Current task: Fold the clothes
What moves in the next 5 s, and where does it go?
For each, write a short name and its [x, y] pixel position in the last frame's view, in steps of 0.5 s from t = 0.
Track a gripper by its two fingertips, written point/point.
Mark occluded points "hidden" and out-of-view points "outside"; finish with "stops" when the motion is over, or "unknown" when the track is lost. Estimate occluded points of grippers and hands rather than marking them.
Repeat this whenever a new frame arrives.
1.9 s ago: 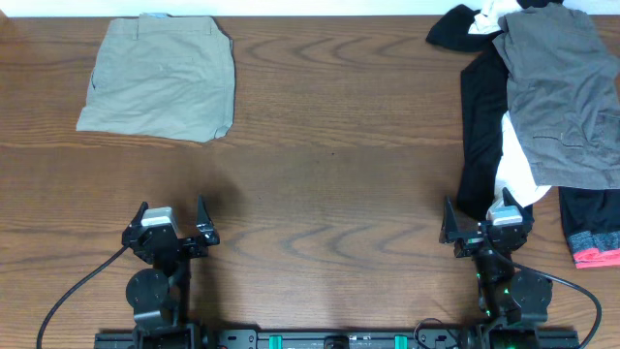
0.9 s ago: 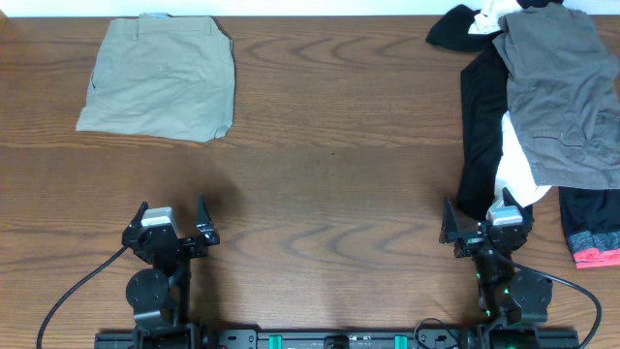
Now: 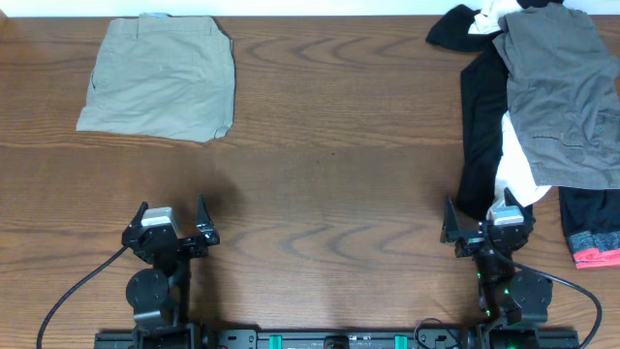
gray shorts: [564, 99] [564, 99] [564, 99] [564, 99] [564, 99] [564, 99] [564, 99] [564, 99] [563, 96] [549, 71] [458, 97]
robot's left gripper: [142, 204]/[193, 193] [151, 196]/[202, 189] [141, 158]/[196, 152] [177, 158]/[221, 153] [210, 177]/[246, 168] [236, 167]/[273, 168] [241, 166]/[281, 173] [237, 165]/[278, 172] [238, 165]/[278, 172] [217, 135]/[262, 139] [163, 140]/[215, 136]
robot's right gripper: [447, 196]/[502, 188] [452, 185]/[512, 174] [442, 115]/[501, 90] [413, 99]/[454, 85] [488, 96]/[524, 108] [611, 125]/outside outside outside [617, 146]/[617, 146] [491, 19]/[491, 19] [303, 100]/[303, 100]

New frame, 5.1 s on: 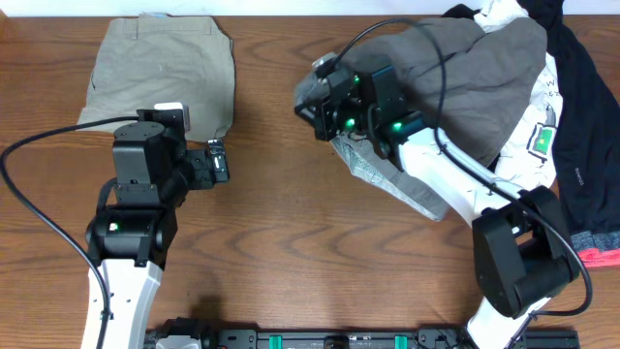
gray shorts: [436, 105] [387, 130] [373, 134] [373, 134] [373, 134] [373, 134] [373, 134] [362, 119] [343, 93] [325, 68] [347, 35]
robot's left gripper: [162, 141]/[215, 137] [147, 141]/[201, 134] [157, 139]/[209, 133] [216, 143]/[259, 147] [217, 183]/[259, 188] [228, 183]/[265, 193] [238, 176]/[253, 181] [244, 177]/[245, 177] [205, 45]/[206, 45] [173, 14]/[175, 14] outside
robot's right gripper: [296, 111]/[296, 111] [244, 164]/[251, 156] [320, 98]/[348, 88] [359, 109]/[388, 108] [376, 178]/[411, 180] [394, 207]/[430, 210] [396, 232]/[429, 236] [404, 226]/[404, 226] [458, 54]/[458, 54] outside outside

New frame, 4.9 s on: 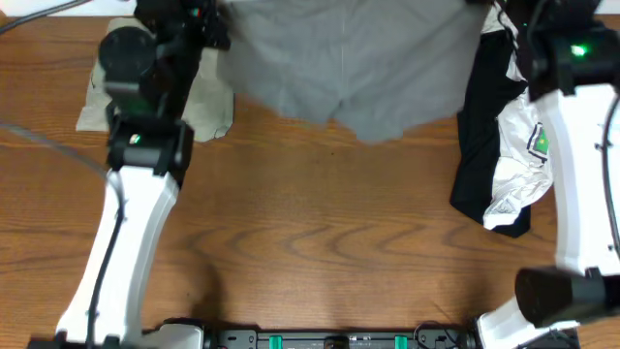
gray shorts: [349, 41] [339, 14] [335, 91] [343, 120] [347, 132] stops
black garment: [488, 118] [488, 118] [488, 118] [488, 118] [488, 118] [488, 118] [488, 118] [488, 118] [490, 118] [493, 117] [512, 111]
white shirt with green print: [525, 116] [525, 116] [525, 116] [525, 116] [525, 116] [525, 116] [525, 116] [525, 116] [526, 116] [528, 116] [552, 112]
robot's left gripper: outside [221, 17]/[222, 17] [224, 154]/[232, 153] [203, 184]/[244, 176] [202, 183]/[245, 175] [207, 150]/[249, 145] [226, 151]/[266, 149] [227, 147]/[267, 146] stops
robot's right gripper: outside outside [434, 111]/[434, 111] [419, 131]/[443, 130] [401, 128]/[426, 125] [402, 96]/[431, 93] [421, 97]/[447, 97] [475, 98]/[475, 98] [461, 117]/[461, 117] [483, 117]/[487, 119] [530, 111]/[534, 112]

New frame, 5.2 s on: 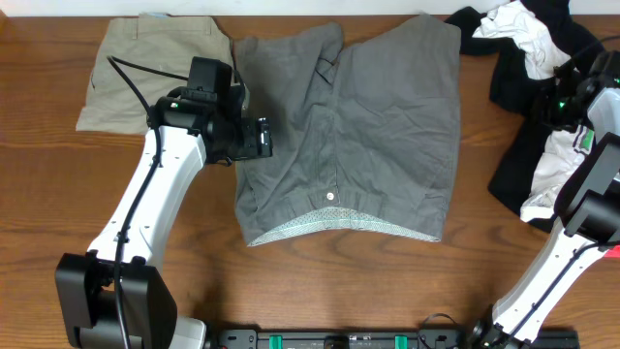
gray shorts: [347, 132] [347, 132] [347, 132] [347, 132] [344, 133] [328, 138] [321, 138] [314, 138] stops
robot's left gripper: [227, 143]/[268, 141] [230, 137]/[271, 136] [328, 140]/[366, 159] [384, 164]/[415, 194] [354, 185]/[373, 199] [291, 187]/[314, 191] [278, 155]/[308, 159] [297, 170]/[330, 183] [317, 214]/[347, 236] [329, 235]/[355, 265] [331, 244]/[333, 246]
robot's right gripper: [527, 110]/[535, 113] [511, 61]/[540, 69] [495, 50]/[529, 56] [514, 51]/[548, 61] [513, 50]/[547, 61] [508, 52]/[542, 62] [442, 84]/[473, 90] [434, 93]/[457, 98] [429, 93]/[445, 96] [429, 93]/[445, 96] [435, 97]/[437, 98]

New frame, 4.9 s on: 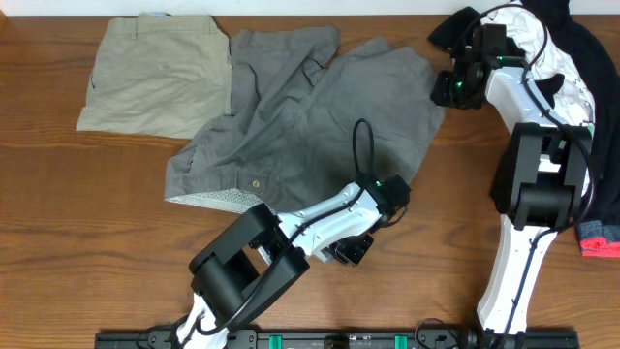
gray shorts: [314, 138] [321, 139] [328, 139] [345, 156] [356, 178] [362, 194] [362, 194] [362, 194] [366, 190] [386, 172] [389, 169]
robot's left gripper: [328, 241]/[337, 250] [314, 227]/[315, 227] [288, 190]/[289, 191] [295, 235]/[296, 236] [280, 238]/[307, 245] [274, 191]/[309, 192] [248, 155]/[281, 150] [252, 155]/[283, 151] [252, 154]/[283, 150] [252, 152]/[283, 148] [270, 119]/[300, 116]
robot's right gripper: [433, 95]/[441, 97] [460, 112]/[460, 112] [492, 160]/[492, 160] [521, 175]/[521, 175] [497, 176]/[527, 189] [452, 75]/[488, 75] [385, 63]/[417, 52] [357, 91]/[357, 91] [372, 94]/[372, 94] [439, 84]/[440, 84] [431, 63]/[458, 65]

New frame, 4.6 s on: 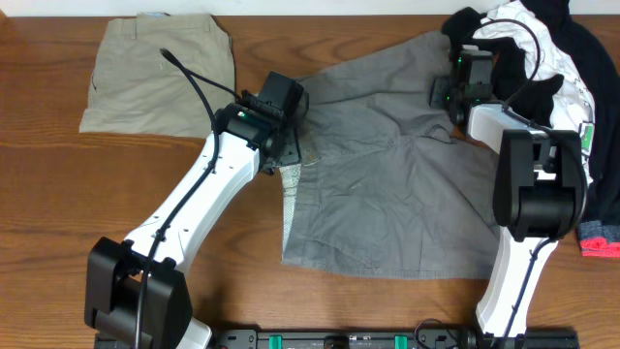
robot's left gripper: [254, 148]/[285, 144] [272, 121]/[300, 118] [267, 115]/[288, 111] [269, 114]/[290, 111] [266, 112]/[287, 109] [264, 102]/[285, 99] [266, 103]/[287, 100] [277, 97]/[278, 97] [285, 131]/[293, 130] [306, 152]/[315, 152] [301, 159]/[311, 160]
robot's right gripper: [442, 84]/[448, 85] [428, 55]/[455, 56] [405, 68]/[429, 66] stops

